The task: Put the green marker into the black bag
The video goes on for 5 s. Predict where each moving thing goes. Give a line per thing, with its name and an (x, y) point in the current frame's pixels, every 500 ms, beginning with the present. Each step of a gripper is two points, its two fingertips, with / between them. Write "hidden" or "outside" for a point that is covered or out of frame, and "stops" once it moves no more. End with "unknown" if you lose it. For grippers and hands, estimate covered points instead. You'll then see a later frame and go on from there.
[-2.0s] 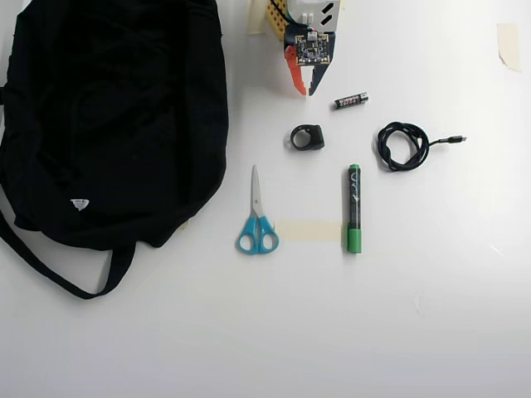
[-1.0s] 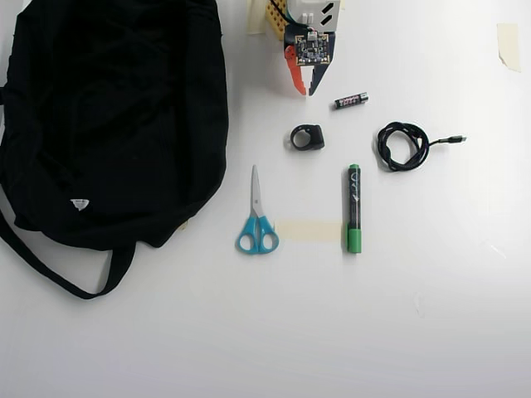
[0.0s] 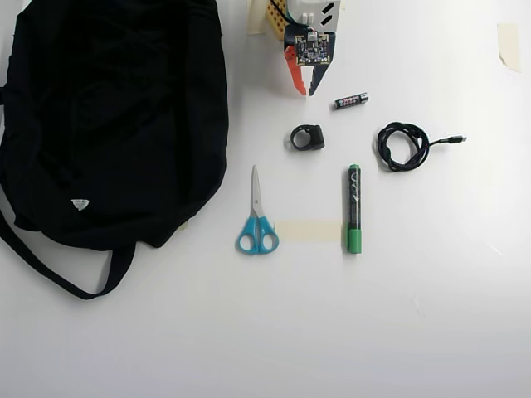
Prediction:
gripper: (310, 97)/(310, 97) (310, 97)/(310, 97) (310, 97)/(310, 97) (310, 97)/(310, 97) (310, 97)/(310, 97) (311, 97)/(311, 97) (312, 97)/(312, 97) (317, 104)/(317, 104) (327, 122)/(327, 122) (333, 159)/(332, 159) (312, 206)/(312, 206)

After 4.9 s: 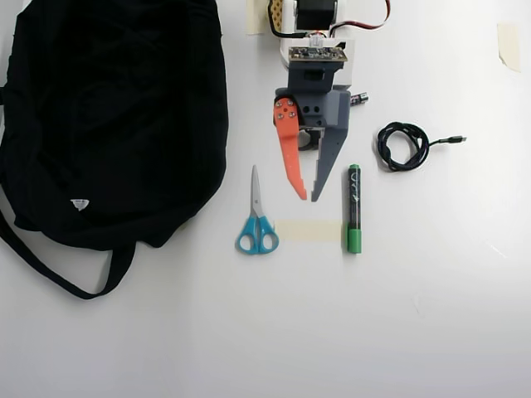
gripper: (310, 199)/(310, 199) (309, 224)/(308, 224) (307, 225)/(307, 225) (308, 225)/(307, 225) (309, 226)/(309, 226) (315, 199)/(315, 199) (326, 175)/(326, 175) (324, 155)/(324, 155) (323, 144)/(323, 144) stops

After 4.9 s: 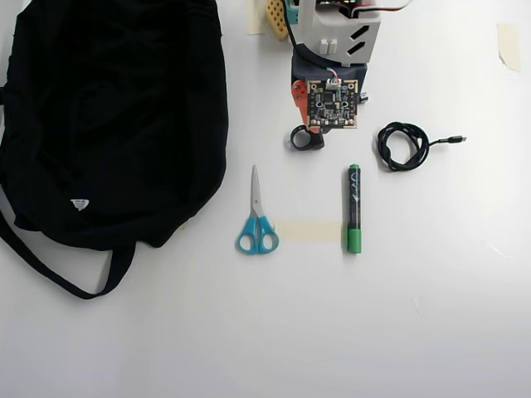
gripper: (323, 144)/(323, 144) (326, 144)/(326, 144) (348, 153)/(348, 153) (362, 176)/(362, 176) (373, 184)/(373, 184) (367, 191)/(367, 191) (373, 191)/(373, 191) (370, 197)/(367, 200) (368, 196)/(357, 210) (376, 194)/(363, 212) (379, 195)/(366, 213)

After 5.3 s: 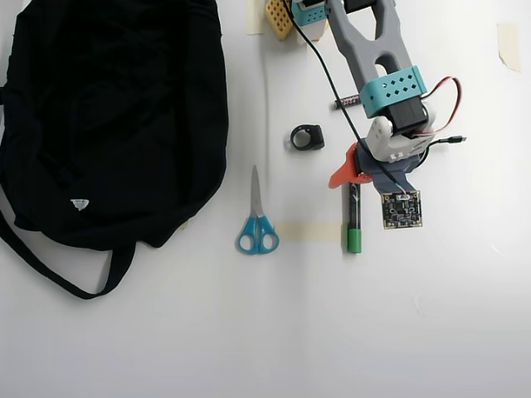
green marker: (354, 208) (354, 208) (354, 208) (354, 208) (354, 208) (358, 208) (363, 209) (365, 209) (366, 210) (367, 211) (373, 205)
gripper: (382, 194)/(367, 216) (384, 203)/(369, 225) (383, 204)/(368, 226) (381, 203)/(366, 225) (379, 204)/(364, 225) (376, 205)/(369, 214) (376, 205)/(373, 210) (376, 205)/(373, 209) (376, 205)/(373, 209) (379, 208)/(376, 212) (386, 202)/(382, 207)

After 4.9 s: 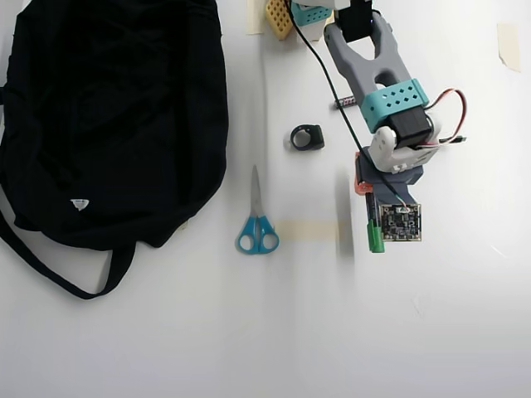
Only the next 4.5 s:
green marker: (372, 206) (380, 198) (373, 200) (372, 203) (370, 200) (367, 194) (361, 182) (336, 159) (298, 137) (245, 122)
gripper: (383, 201)/(379, 206) (389, 192)/(386, 197) (384, 194)/(380, 199) (382, 197)/(378, 202) (379, 197)/(375, 201) (377, 188)/(373, 193) (376, 182)/(372, 186) (350, 158)/(345, 163) (314, 137)/(308, 140) (261, 128)/(254, 129)

